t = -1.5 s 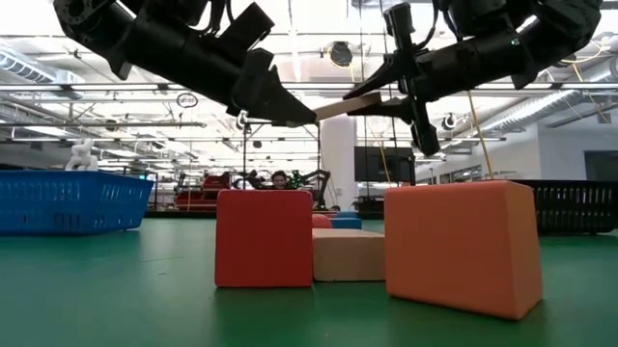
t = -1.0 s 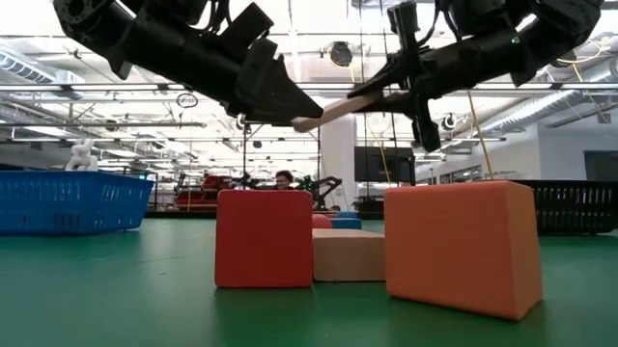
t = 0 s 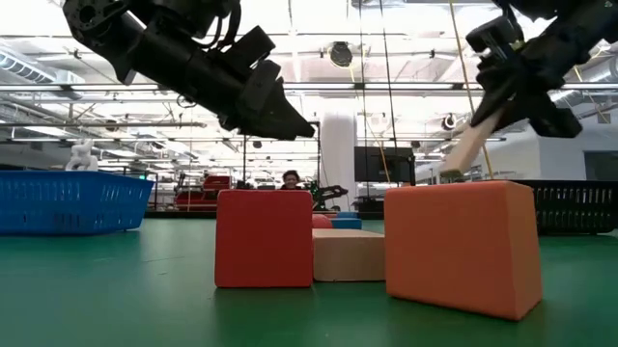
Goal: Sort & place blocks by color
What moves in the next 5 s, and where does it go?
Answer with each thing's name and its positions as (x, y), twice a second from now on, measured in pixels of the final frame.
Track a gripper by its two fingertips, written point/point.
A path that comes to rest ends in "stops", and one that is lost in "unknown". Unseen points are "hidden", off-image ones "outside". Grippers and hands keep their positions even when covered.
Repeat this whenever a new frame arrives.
flat blue block: (345, 224) (345, 224) (345, 224) (345, 224) (345, 224) (345, 224) (347, 221) (350, 191) (343, 158) (341, 146) (352, 131)
robot's left gripper: (295, 137)/(311, 133) (293, 142)/(309, 138) (286, 167)/(303, 163) (302, 183)/(319, 178) (309, 212)/(324, 215) (319, 221)/(336, 226) (322, 229)/(329, 231) (332, 186)/(339, 188) (329, 151)/(336, 153) (323, 151)/(330, 153) (341, 134)/(346, 135)
robot's right gripper: (475, 125)/(479, 129) (501, 135)/(507, 140) (491, 129)/(508, 146) (444, 91)/(459, 118) (424, 66)/(433, 93) (423, 70)/(432, 96) (421, 77)/(431, 103) (420, 78)/(430, 104) (403, 79)/(413, 106) (379, 79)/(387, 104) (362, 93)/(372, 118)

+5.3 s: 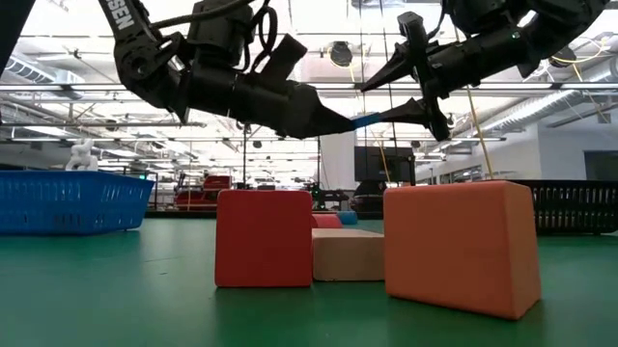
flat blue block: (363, 121) (376, 96) (382, 88) (388, 104) (444, 104) (524, 35) hidden hidden hidden hidden hidden
robot's left gripper: (346, 123)/(352, 125) (356, 99)/(363, 98) (362, 93)/(369, 93) (347, 96)/(363, 99) (314, 146)/(329, 158) (282, 166)/(297, 177) (296, 174)/(311, 178) (294, 180)/(309, 184) (293, 195)/(308, 199) (305, 190)/(320, 190) (311, 216)/(299, 228)
robot's right gripper: (361, 89)/(371, 116) (363, 75)/(372, 106) (368, 83)/(369, 89) (376, 93)/(378, 98) (435, 109)/(438, 114) (512, 8)/(513, 22) outside outside outside (573, 0)/(594, 52) (508, 41)/(508, 83)

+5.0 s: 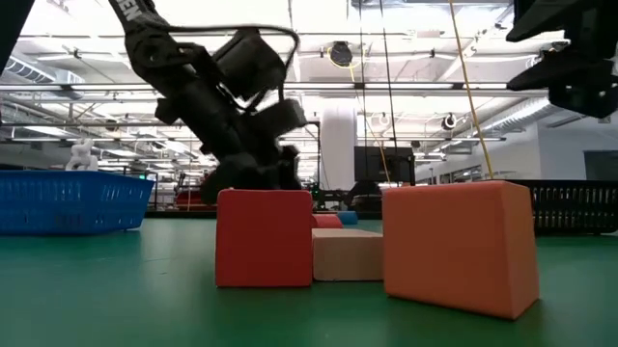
red cylinder block: (324, 225) (346, 226) (346, 226) (346, 226) (346, 226) (346, 226) (346, 226) (350, 223) (349, 188) (285, 85) hidden
robot's left gripper: (311, 216)/(299, 228) (325, 203)/(305, 214) (348, 165)/(352, 152) (320, 171)/(341, 152) (310, 177)/(334, 152) (326, 204)/(359, 189) (318, 220)/(358, 212) (325, 232)/(351, 230) (353, 191)/(366, 189) (221, 78)/(215, 60) outside

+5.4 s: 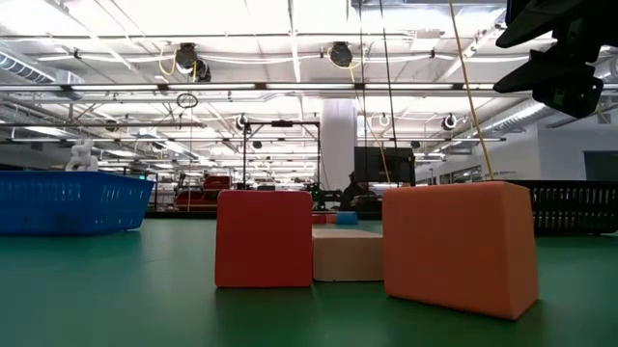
large red block: (264, 238) (264, 238) (264, 238) (264, 238) (264, 238) (264, 238) (264, 238) (257, 228) (214, 102) hidden hidden
robot's left gripper: outside outside outside (89, 102)/(27, 49) (217, 143)/(180, 116) (273, 184)/(263, 173) (278, 228)/(271, 227) (275, 225)/(274, 225) (266, 96)/(264, 93) (131, 24)/(125, 17) outside

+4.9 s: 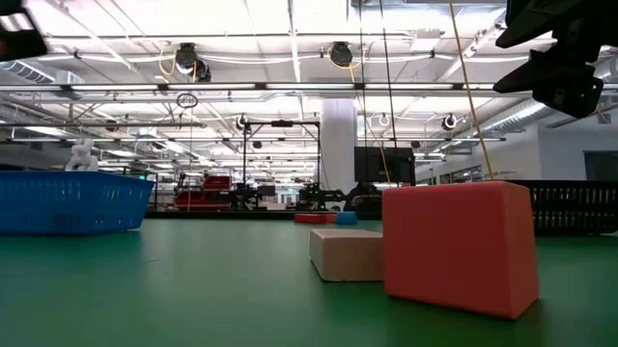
robot's left gripper: outside outside outside outside (4, 18)/outside (146, 20)/outside (156, 20)/outside (208, 86)/(188, 66) (236, 149)/(209, 142) (268, 184)/(244, 182) (212, 160)/(189, 148)
robot's right gripper: (498, 45)/(496, 84) (498, 45)/(496, 84) (498, 45)/(496, 84) (498, 45)/(496, 84) (498, 45)/(496, 84) (473, 54)/(474, 87) outside/(432, 33) outside/(408, 38) (378, 18)/(382, 66) outside/(358, 56) (362, 90)/(409, 152)

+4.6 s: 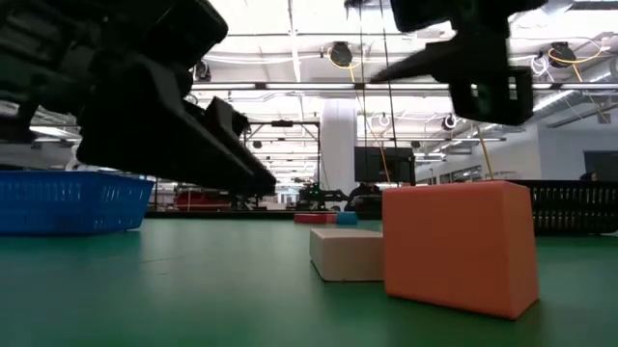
tan rectangular block: (351, 254) (351, 254) (351, 254) (346, 260) (340, 267) (346, 260) (358, 244) (373, 234) (389, 237) stops
orange block: (461, 249) (461, 249) (461, 249) (462, 252) (469, 258) (484, 261) (513, 259) (532, 255) (532, 250) stops
robot's left gripper: (257, 187)/(233, 184) (199, 137)/(176, 120) outside (107, 5)/outside (99, 20)/outside (74, 10)/outside (86, 11)/outside (98, 15)/outside (99, 19)/outside stops
robot's right gripper: (351, 11)/(373, 76) (374, 128)/(423, 187) (341, 179)/(387, 225) (316, 172)/(358, 214) (277, 225)/(319, 262) (296, 236)/(300, 250) (354, 284)/(340, 270) (335, 245)/(333, 232) (338, 134)/(358, 150) (365, 173)/(394, 203) (353, 161)/(404, 211)

